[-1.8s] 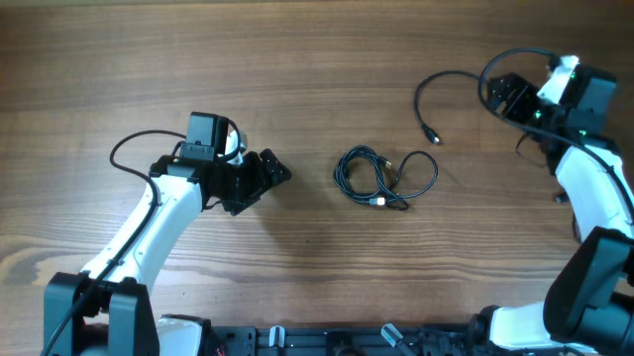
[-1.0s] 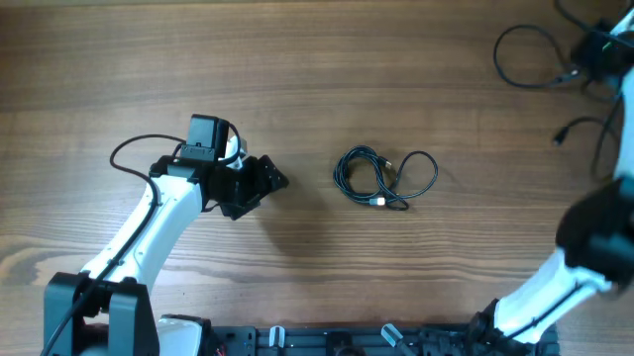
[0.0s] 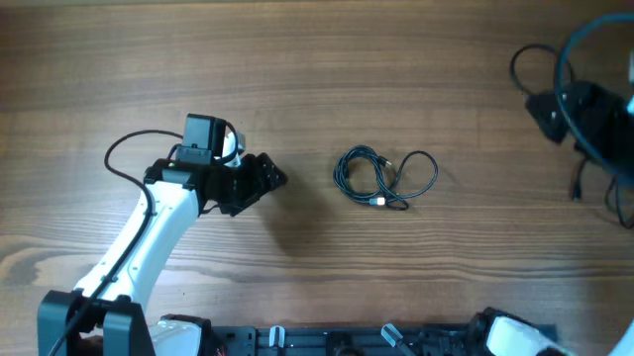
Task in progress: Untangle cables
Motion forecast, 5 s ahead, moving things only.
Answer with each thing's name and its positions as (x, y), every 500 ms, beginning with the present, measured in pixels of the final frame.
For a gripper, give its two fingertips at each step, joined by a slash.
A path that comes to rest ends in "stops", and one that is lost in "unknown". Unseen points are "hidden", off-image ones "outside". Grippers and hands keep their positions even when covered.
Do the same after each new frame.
black cable with silver USB plug: (388, 180) (388, 180) (386, 179) (335, 163) (314, 157) (312, 157) (313, 158) (315, 158) (318, 158) (321, 158) (370, 124)
thin black cable: (365, 176) (365, 176) (363, 176) (313, 161) (293, 155) (292, 155) (293, 156) (296, 156) (299, 156) (303, 155) (351, 121)
robot's left gripper: (260, 195)/(285, 178) (311, 188)/(311, 188) (345, 175)/(345, 175) (284, 155)/(284, 155) (269, 152)/(269, 152) (265, 178)/(265, 178) (268, 159)/(269, 159) (269, 173)/(269, 173) (290, 163)/(290, 163) (309, 163)/(309, 163) (301, 164)/(301, 164)
robot's right gripper: (529, 102)/(573, 127) (518, 155)/(565, 185) (513, 147)/(557, 177) (415, 162)/(457, 163) (325, 166)/(325, 166) (328, 172)/(330, 172) (325, 147)/(328, 146) (305, 172)/(312, 171) (313, 184)/(330, 182) (336, 183)/(358, 183) (346, 127)/(346, 127)

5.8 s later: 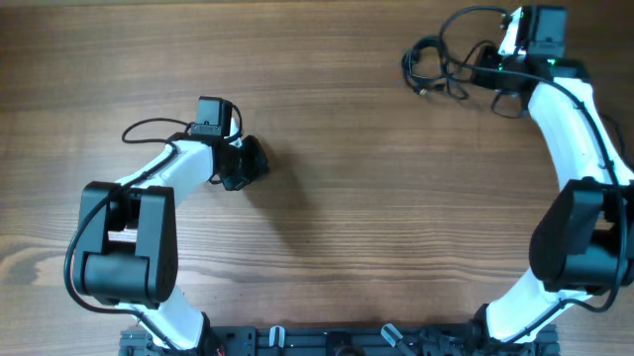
black cable with silver USB plug: (448, 69) (406, 98) (364, 127) (339, 145) (341, 145) (337, 149) (337, 149) (342, 149) (349, 150) (352, 158) (330, 150)
thin black cable: (427, 65) (385, 96) (344, 128) (320, 146) (321, 146) (321, 146) (321, 146) (323, 150) (327, 156) (328, 160) (312, 150)
robot's left gripper: (267, 170)/(267, 170) (265, 147)/(267, 146) (265, 151)/(268, 150) (260, 153)/(264, 151) (244, 137)/(252, 134) (244, 136)/(250, 134) (245, 135)/(250, 133) (236, 139)/(237, 138) (214, 144)/(218, 140) (213, 144)/(218, 140) (231, 136)/(241, 130)
robot's right gripper: (479, 69)/(479, 69) (372, 127)/(372, 127) (375, 135)/(375, 135) (362, 121)/(387, 120) (376, 137)/(413, 145) (315, 145)/(330, 144) (310, 143)/(310, 143) (298, 148)/(306, 143) (291, 164)/(300, 154) (303, 158)/(304, 157) (323, 105)/(323, 105)

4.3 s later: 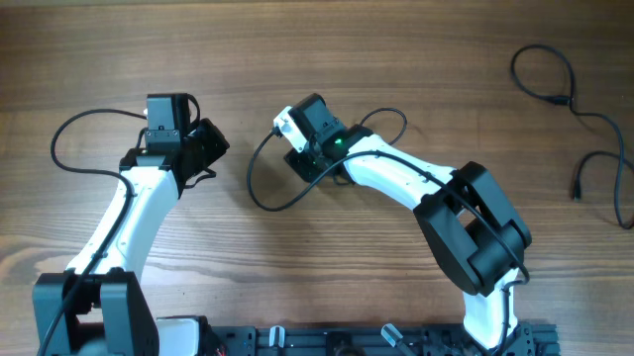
black cable with silver USB plug: (351, 150) (342, 156) (322, 147) (323, 144) (337, 139) (351, 134) (322, 159) (307, 194) (307, 202) (295, 220) (336, 161)
thin black cable: (327, 156) (321, 156) (304, 149) (290, 152) (269, 157) (249, 162) (243, 168) (252, 177) (258, 179) (256, 176) (270, 153)
robot's left gripper: (213, 144)/(218, 140) (215, 144)/(220, 140) (258, 134)/(278, 131) (280, 140)/(284, 142) (215, 146)/(215, 145) (194, 162)/(195, 160) (167, 163)/(168, 162) (200, 140)/(201, 139) (213, 134)/(213, 133) (227, 132)/(228, 131) (228, 131)/(229, 130)
robot's right gripper: (291, 162)/(306, 147) (299, 109)/(300, 108) (309, 113)/(309, 113) (302, 123)/(303, 123) (404, 71)/(404, 71) (449, 106)/(450, 106) (438, 111)/(439, 112) (362, 138)/(381, 139) (303, 168)/(317, 159) (292, 217)/(306, 207) (320, 174)/(320, 174)

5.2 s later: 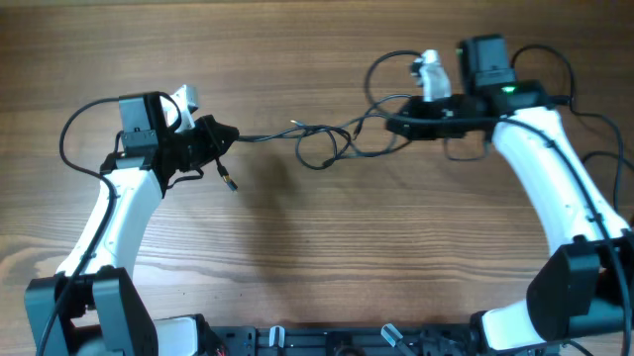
black cable with silver USB plug: (353, 137) (369, 123) (333, 154) (324, 179) (316, 187) (301, 181) (284, 168) (267, 156) (279, 180) (284, 188) (285, 186)
thin black cable: (275, 143) (250, 159) (245, 160) (248, 167) (248, 168) (242, 168) (233, 168) (224, 168) (248, 178) (250, 178) (252, 174)
robot's left gripper: (233, 133)/(234, 133) (182, 167)/(182, 166) (188, 145)/(188, 144) (190, 144)/(191, 144) (191, 145)/(191, 144) (206, 142)/(207, 141) (204, 150)/(204, 150) (180, 156)/(180, 155) (215, 135)/(216, 134) (222, 134)/(223, 134) (222, 134)/(223, 133)
robot's right gripper: (389, 125)/(389, 125) (443, 116)/(443, 116) (382, 161)/(385, 161) (356, 155)/(385, 158) (270, 189)/(296, 186) (249, 179)/(270, 184) (327, 111)/(327, 111) (501, 100)/(500, 101) (300, 156)/(319, 149) (234, 189)/(251, 198) (247, 138)/(257, 151)

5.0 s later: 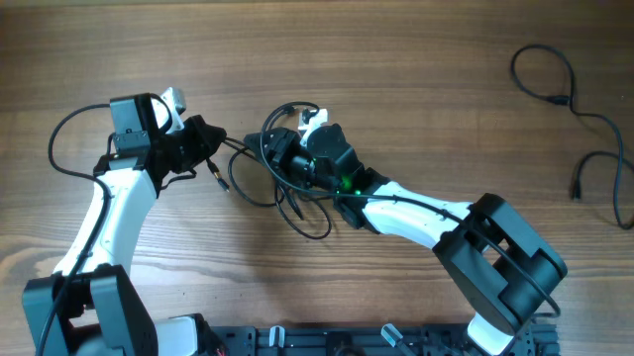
black cable with silver USB plug: (285, 186) (285, 186) (285, 187) (299, 178) (324, 158) (342, 136) (359, 114) (351, 124) (325, 155) (313, 161) (305, 168)
thin black cable: (252, 174) (250, 175) (250, 175) (257, 169) (266, 159) (266, 153) (266, 148) (260, 151) (250, 161) stops
robot's left gripper: (222, 134)/(223, 133) (222, 133)/(223, 133) (222, 133)/(222, 132) (222, 132)/(222, 132) (222, 133)/(223, 132) (218, 137)/(219, 136) (219, 135)/(220, 135) (202, 145)/(203, 145) (192, 146)/(192, 146) stops
robot's right gripper: (247, 138)/(257, 151) (243, 140)/(253, 154) (241, 153)/(248, 172) (260, 138)/(260, 139) (338, 140)/(339, 140) (365, 102)/(365, 101) (428, 63)/(428, 63) (427, 129)/(428, 129) (425, 140)/(442, 148) (312, 163)/(337, 164) (250, 149)/(278, 155)

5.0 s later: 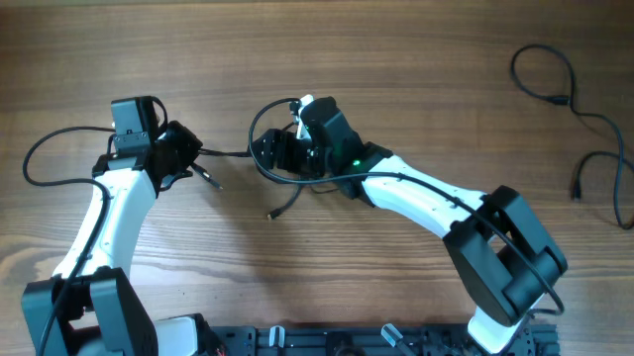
black cable with silver USB plug: (305, 168) (303, 167) (325, 165) (349, 164) (329, 167) (310, 171) (304, 170) (308, 162) (315, 147) (357, 141) (454, 148)
thin black cable: (250, 160) (250, 159) (277, 162) (313, 171) (309, 183) (305, 195) (304, 199) (283, 193) (229, 180) (181, 171) (145, 166)
robot's left gripper: (192, 146)/(192, 146) (192, 146)/(192, 146) (178, 161)/(207, 127) (191, 148)/(218, 124) (244, 133)/(260, 131) (240, 134)/(260, 130) (252, 135)/(273, 145) (278, 170)/(299, 188) (226, 160)/(226, 160) (143, 177)/(143, 177) (104, 199)/(104, 199)
robot's right gripper: (250, 149)/(278, 155) (255, 139)/(260, 141) (286, 117)/(287, 117) (330, 152)/(330, 152) (306, 160)/(306, 160) (299, 152)/(299, 152) (293, 130)/(293, 130) (293, 130)/(293, 130) (318, 118)/(318, 118) (488, 121)/(488, 121) (580, 136)/(580, 136)

